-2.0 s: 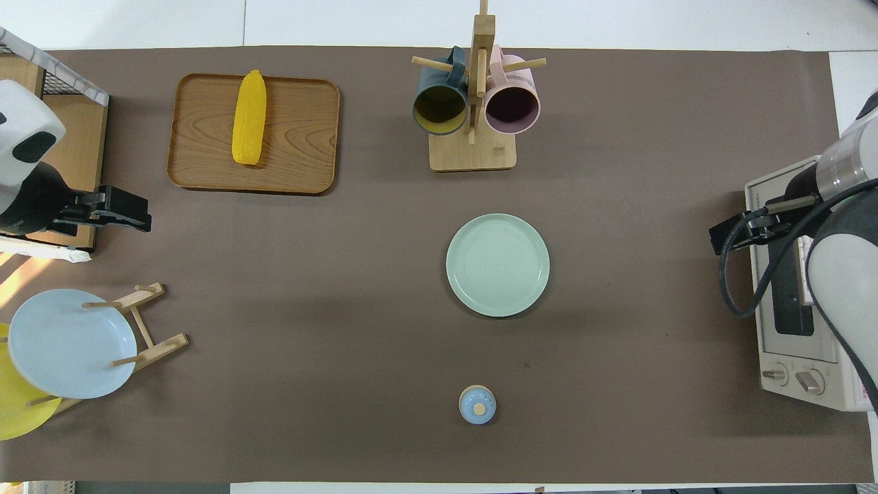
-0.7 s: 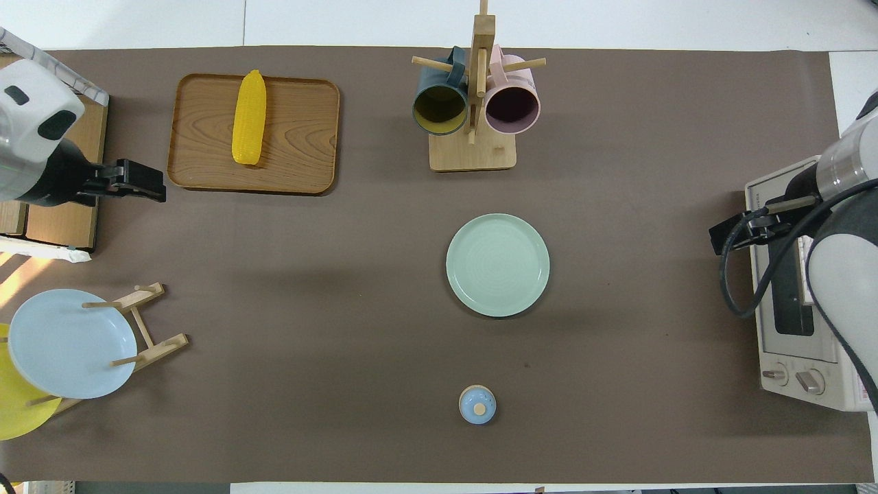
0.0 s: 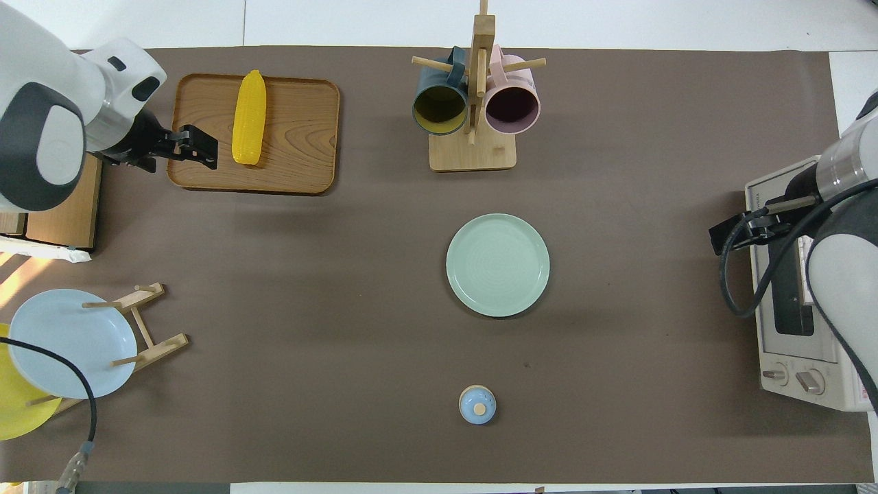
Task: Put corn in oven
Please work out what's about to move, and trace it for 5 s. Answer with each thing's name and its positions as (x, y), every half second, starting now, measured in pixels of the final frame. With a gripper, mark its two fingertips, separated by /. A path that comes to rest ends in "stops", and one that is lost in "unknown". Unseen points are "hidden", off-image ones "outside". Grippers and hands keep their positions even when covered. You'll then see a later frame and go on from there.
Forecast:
yellow corn cob: (250, 118) (250, 118) (250, 118) (250, 118) (249, 118) (259, 130) (308, 181) (377, 230) (453, 268) (491, 277) (497, 275)
toaster oven door: (792, 263) (792, 263) (792, 263) (792, 263) (792, 263) (785, 264) (757, 264) (731, 266) (715, 268) stops
robot's left gripper: (236, 145)/(182, 147) (259, 127)/(210, 124) (268, 128)/(222, 125) (266, 126)/(224, 122) (260, 127)/(233, 124) (248, 113)/(219, 113) (287, 162)/(253, 163) (410, 249)/(376, 249) (479, 287)/(448, 287) (513, 281)/(484, 283) (513, 283)/(483, 285)
robot's right gripper: (790, 230)/(720, 245) (789, 236)/(771, 237) (809, 252)/(808, 252) (810, 258)/(809, 258) (809, 259)/(809, 259) (792, 260)/(791, 260) (747, 261)/(746, 261) (689, 261)/(688, 261) (660, 264)/(659, 264) (657, 263)/(657, 263) (690, 238)/(660, 241)

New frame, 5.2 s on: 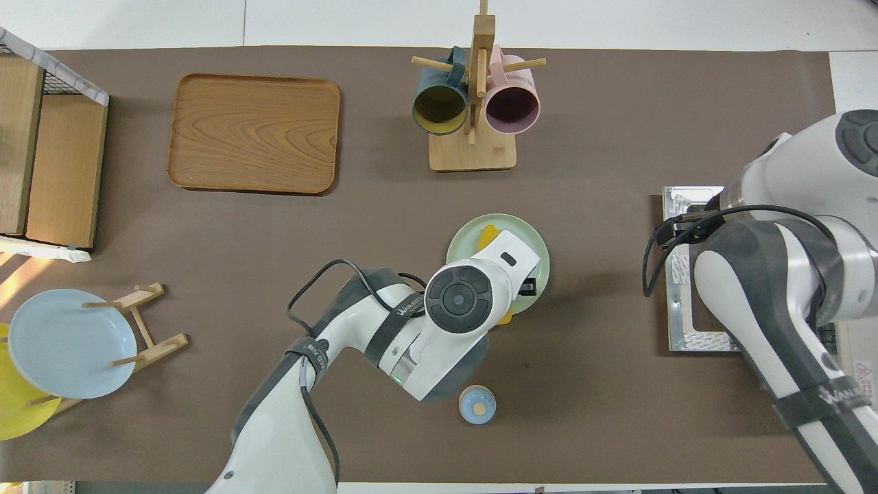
yellow corn cob: (495, 274) (491, 274) (491, 274) hidden hidden hidden (573, 249) (658, 250) (758, 264) hidden hidden
pale green plate: (498, 265) (498, 265) (498, 265) (498, 265) (498, 265) (514, 260) (562, 250) (652, 250) (755, 264) hidden hidden
robot's left gripper: (516, 281)/(476, 283) (460, 238)/(408, 244) (325, 182)/(267, 192) (178, 182)/(116, 186) (143, 212)/(75, 213) (148, 230)/(80, 230) stops
robot's right gripper: (712, 238)/(666, 242) (721, 247)/(659, 253) (537, 247)/(478, 248) (462, 251)/(437, 253) (463, 259)/(443, 261) (464, 269)/(462, 269) (506, 256)/(504, 257) (601, 243)/(599, 243) (692, 254)/(690, 254) (745, 263)/(743, 263) (744, 270)/(734, 270)

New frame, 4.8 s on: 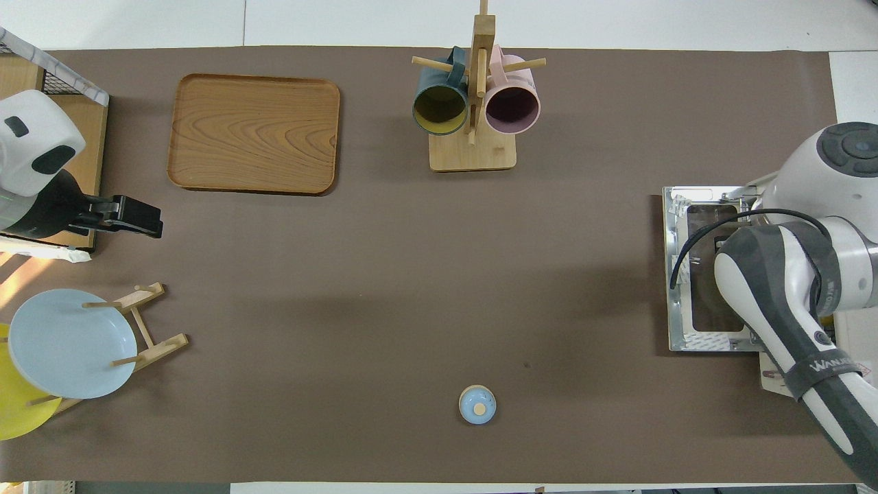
yellow corn cob: hidden hidden (787, 273) (787, 273) (789, 273) (789, 273) (812, 274) hidden hidden hidden hidden
pale green plate: hidden hidden (786, 273) (786, 273) (786, 273) (786, 273) (815, 273) hidden hidden hidden hidden
toaster oven door: (711, 269) (711, 269) (711, 269) (711, 269) (711, 269) (711, 269) (755, 265) (789, 264) stops
robot's right gripper: (743, 268)/(739, 268) (751, 266)/(727, 266) (709, 245)/(701, 245) (631, 259)/(631, 259) (648, 265)/(648, 265) (662, 264)/(662, 264) (711, 251)/(710, 251) (790, 246)/(790, 247) (805, 254)/(805, 254) (796, 238)/(780, 240) (815, 223)/(746, 232)

